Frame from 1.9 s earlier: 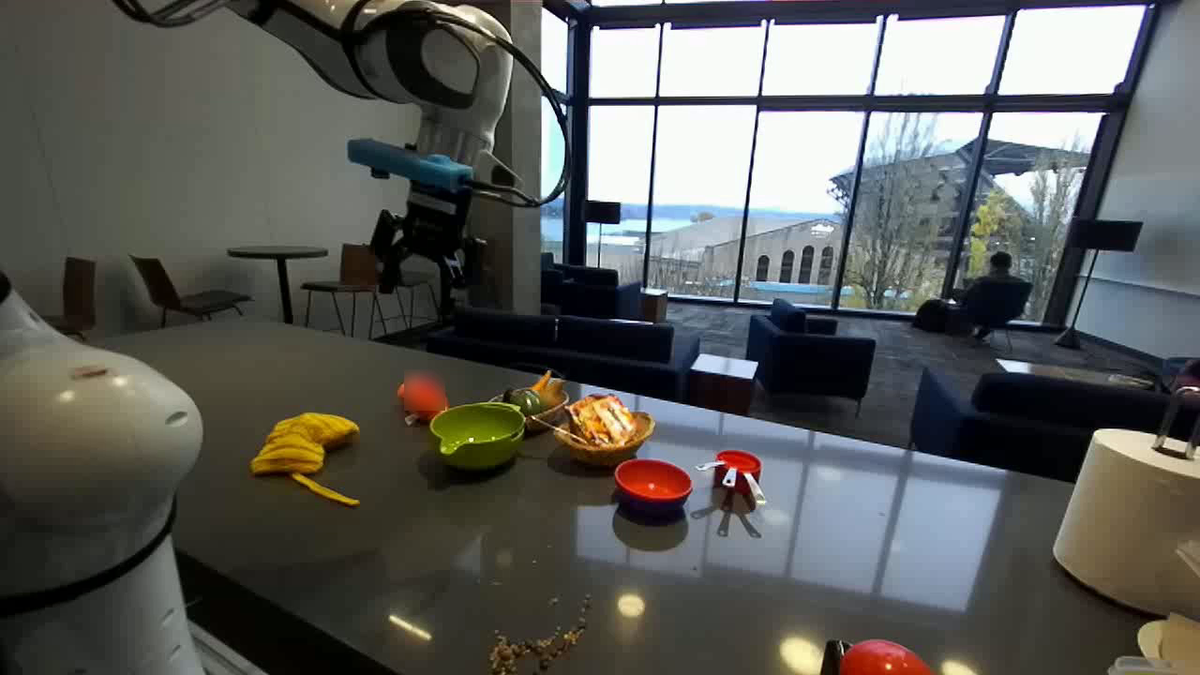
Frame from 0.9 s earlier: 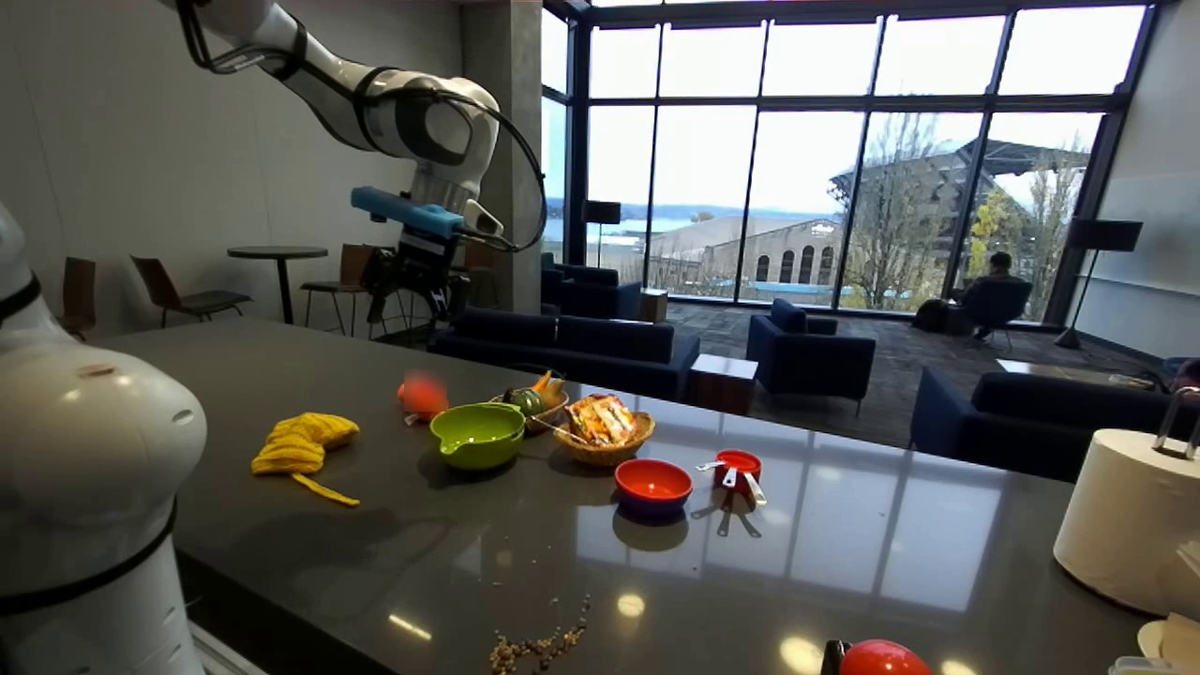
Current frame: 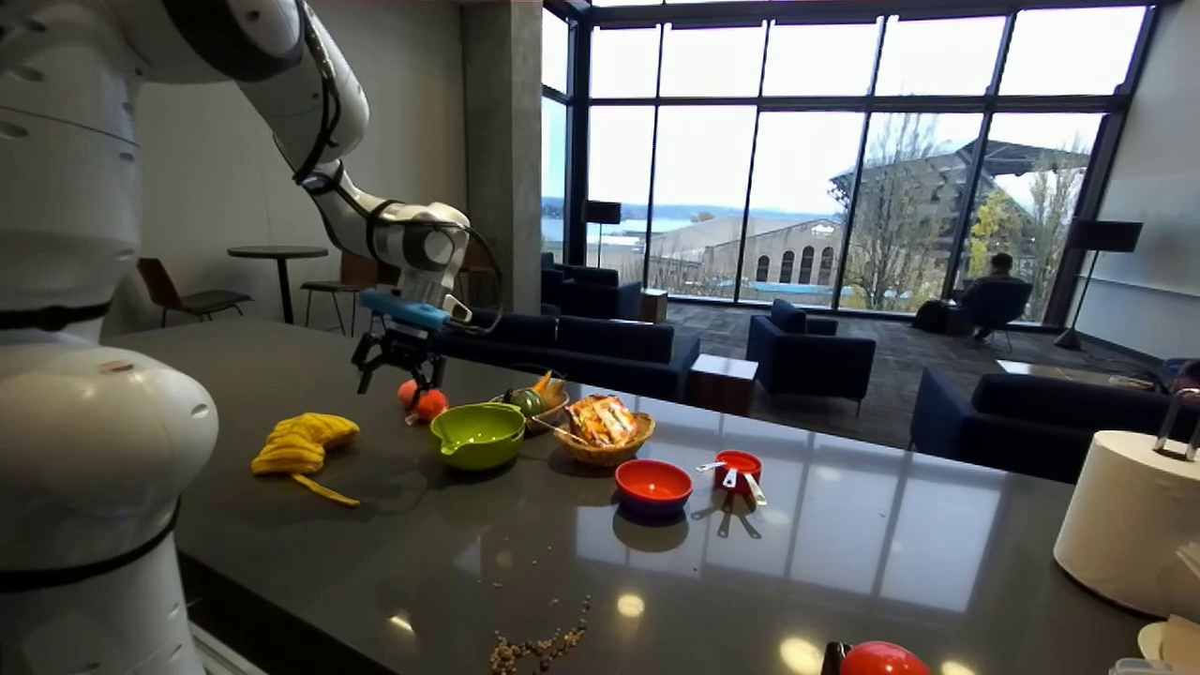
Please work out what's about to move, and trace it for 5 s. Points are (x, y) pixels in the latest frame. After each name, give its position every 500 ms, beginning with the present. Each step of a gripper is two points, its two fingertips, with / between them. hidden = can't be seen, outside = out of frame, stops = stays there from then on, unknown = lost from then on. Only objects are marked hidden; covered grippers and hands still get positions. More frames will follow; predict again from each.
yellow knitted cloth: (304, 444) (304, 444) (304, 444) (304, 444) (304, 444) (304, 444) (293, 448) (290, 447) (292, 432) (289, 394) (262, 387)
robot gripper: (360, 392)/(409, 411) (341, 415)/(388, 430) (326, 410)/(372, 430) (291, 419)/(341, 434) (285, 431)/(338, 437) (289, 431)/(339, 435) (281, 438)/(324, 443) (283, 431)/(312, 435) (288, 410)/(304, 412) (283, 374)/(298, 376) (253, 365)/(268, 367)

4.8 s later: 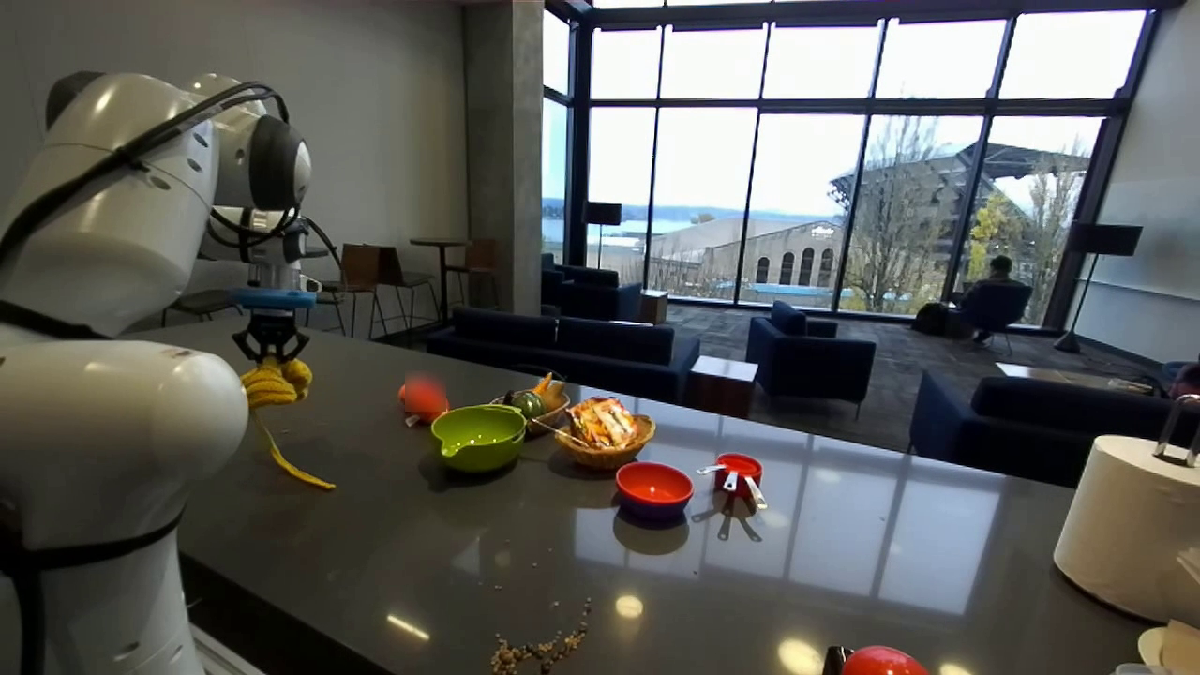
yellow knitted cloth: (274, 383) (246, 393) (244, 420) (248, 438) (267, 437) (311, 431) (372, 427) (392, 422) (364, 408) (297, 395) (263, 406)
robot gripper: (264, 362)/(279, 364) (236, 371)/(251, 373) (240, 397)/(255, 399) (250, 418)/(265, 420) (277, 422)/(292, 426) (324, 417)/(339, 420) (381, 408)/(395, 411) (398, 399)/(412, 403) (369, 385)/(383, 389) (298, 373)/(313, 377) (262, 382)/(277, 385)

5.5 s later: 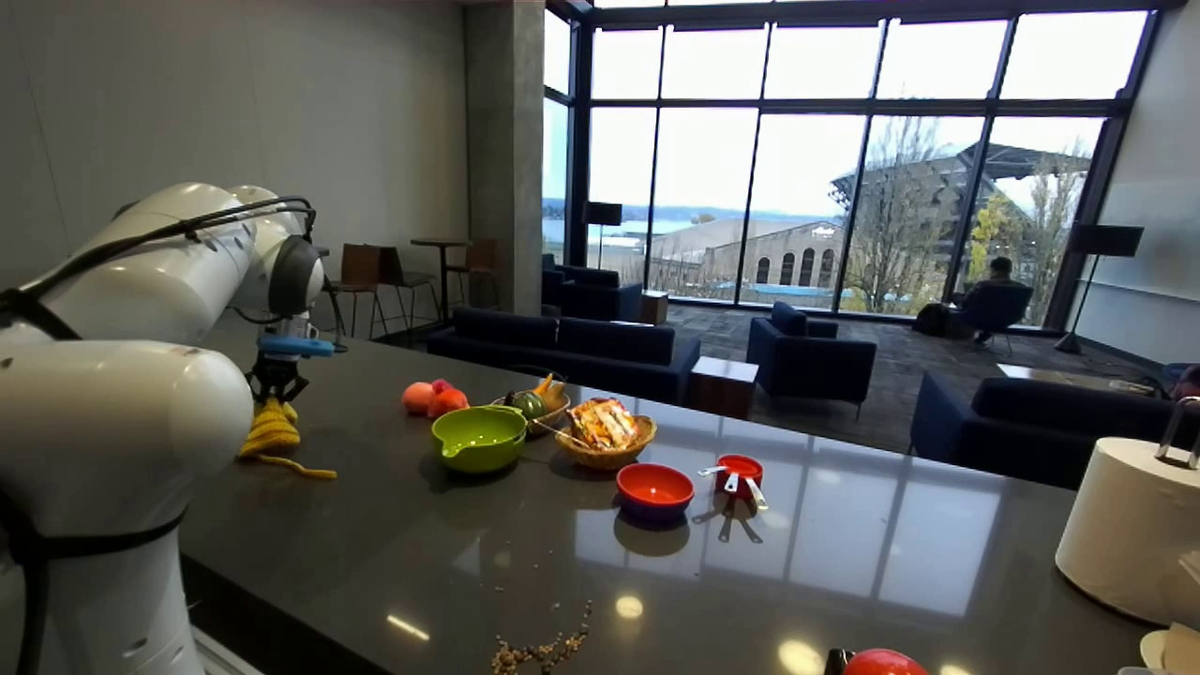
yellow knitted cloth: (268, 429) (298, 426) (344, 422) (393, 418) (397, 406) (365, 386) (332, 366) (343, 368) (378, 381) (425, 387) (459, 391)
robot gripper: (268, 401)/(283, 403) (303, 405)/(318, 407) (349, 405)/(364, 406) (394, 401)/(408, 400) (395, 386)/(408, 384) (361, 364)/(375, 362) (327, 342)/(342, 340) (338, 345)/(353, 344) (378, 358)/(391, 358) (430, 366)/(441, 371) (466, 373)/(474, 382)

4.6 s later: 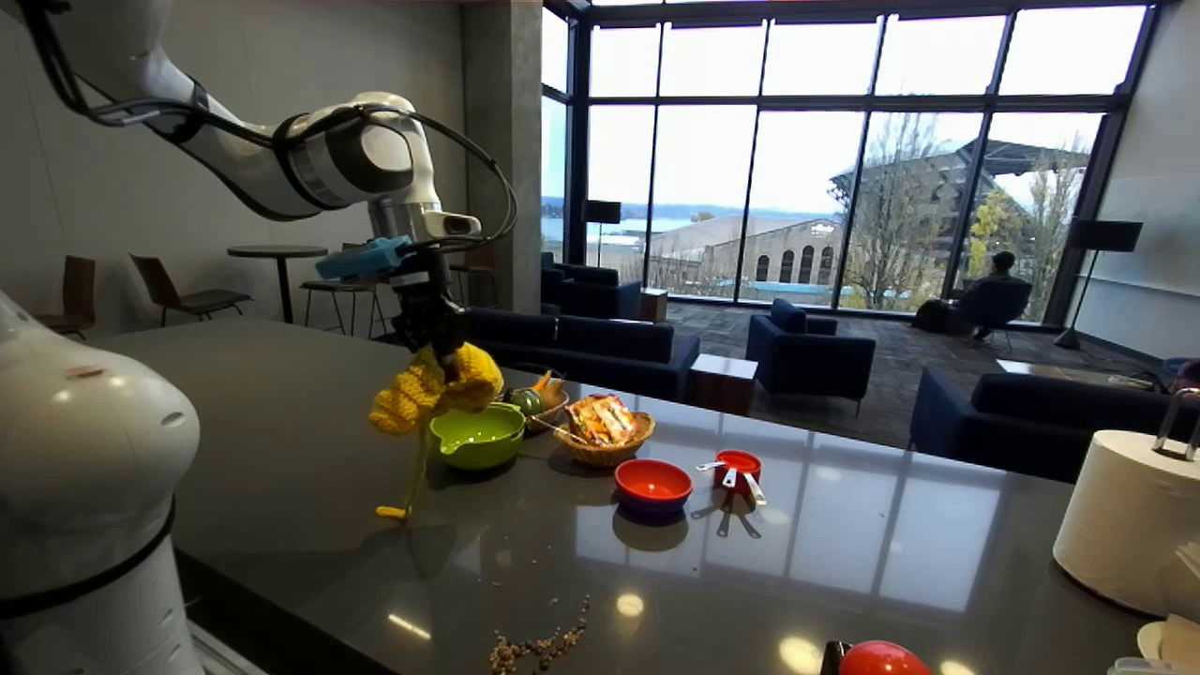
yellow knitted cloth: (435, 388) (465, 392) (491, 412) (518, 433) (521, 458) (502, 505) (458, 547) (451, 565) (450, 579) (450, 592) (450, 604)
robot gripper: (441, 367)/(452, 373) (472, 375)/(480, 384) (501, 396)/(507, 406) (529, 418)/(532, 431) (530, 443)/(529, 458) (511, 490)/(506, 507) (466, 532)/(457, 549) (459, 550)/(448, 567) (458, 564)/(447, 581) (459, 580)/(447, 596) (461, 595)/(449, 611)

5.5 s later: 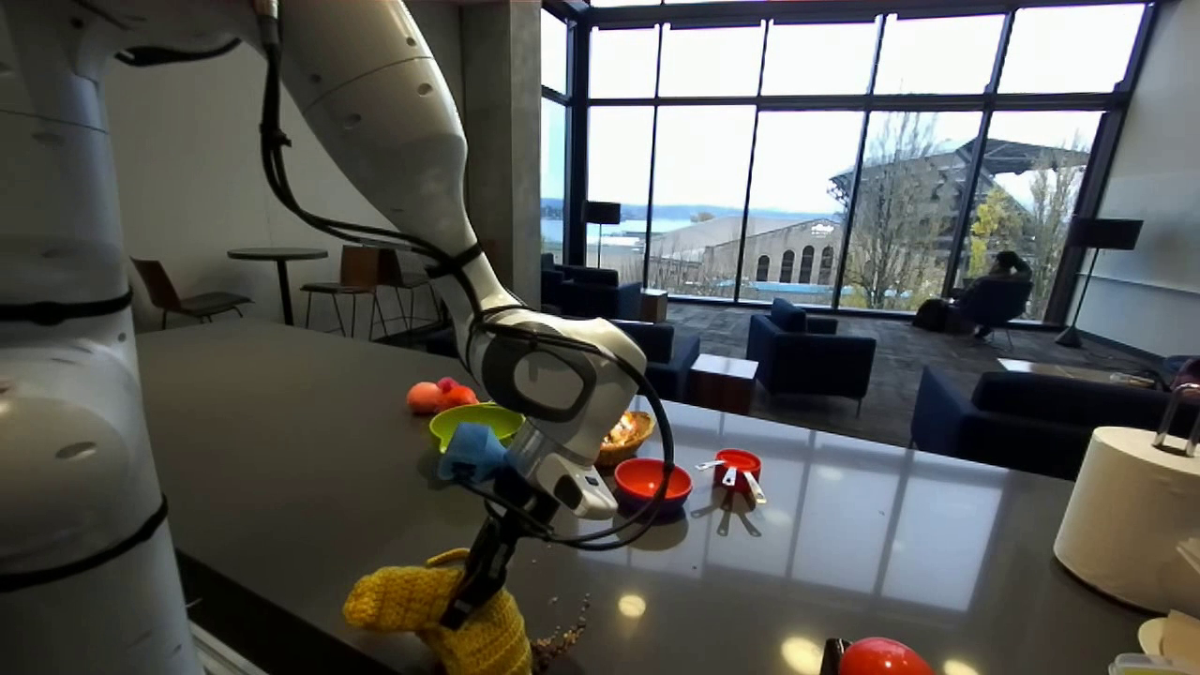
yellow knitted cloth: (450, 617) (480, 607) (503, 596) (527, 562) (545, 535) (532, 534) (507, 530) (475, 532) (458, 548) (451, 578) (444, 606)
brown crumbs: (536, 645) (543, 640) (553, 628) (560, 615) (564, 606) stops
robot gripper: (463, 611)/(450, 626) (497, 593)/(486, 608) (531, 568)/(519, 581) (550, 536)/(540, 547) (564, 510)/(554, 520) (549, 513)/(540, 524) (516, 510)/(508, 522) (478, 509)/(471, 524) (459, 523)/(452, 539) (453, 552)/(445, 570) (449, 589)/(438, 608)

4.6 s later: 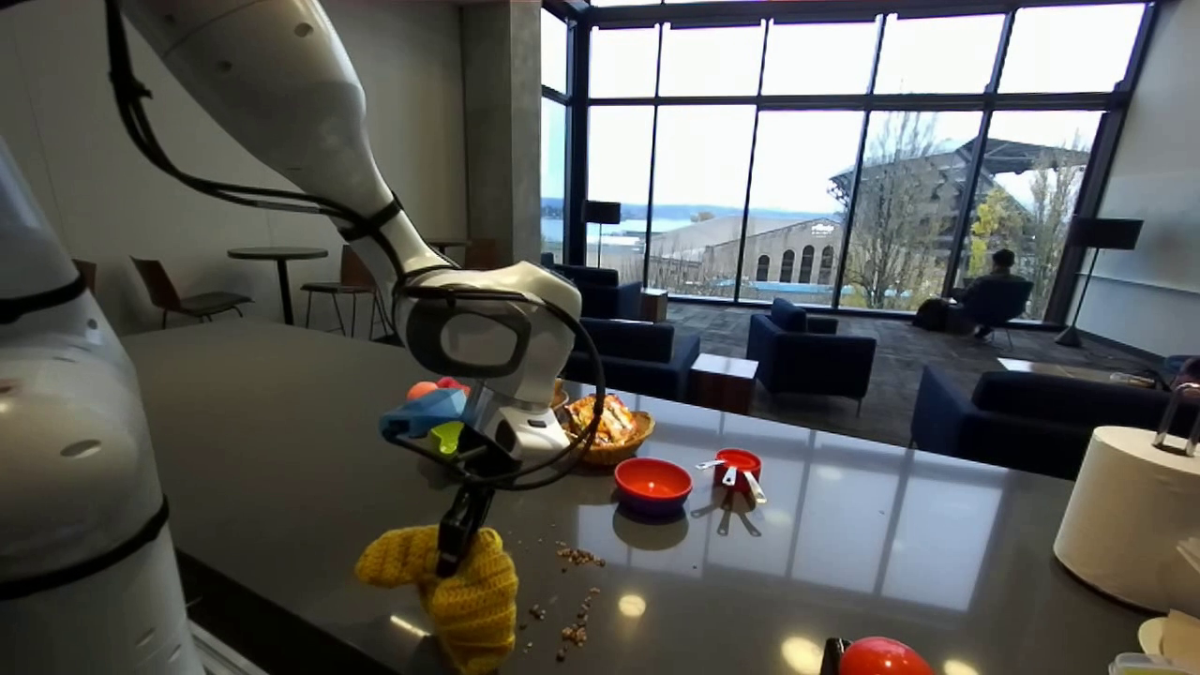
yellow knitted cloth: (450, 585) (443, 611) (450, 639) (461, 637) (471, 635) (484, 632) (505, 621) (537, 604) (564, 584) (576, 558) (583, 538)
brown crumbs: (564, 606) (564, 606) (564, 606) (564, 606) (564, 606) (565, 605) (570, 601) (576, 593) hidden hidden (632, 578)
robot gripper: (452, 559)/(444, 578) (449, 596)/(438, 615) (459, 621)/(450, 639) (475, 618)/(466, 636) (490, 615)/(482, 633) (506, 611)/(498, 628) (526, 600)/(518, 617) (556, 581)/(549, 596) (583, 561)/(577, 576) (596, 535)/(590, 549) (604, 516)/(598, 529)

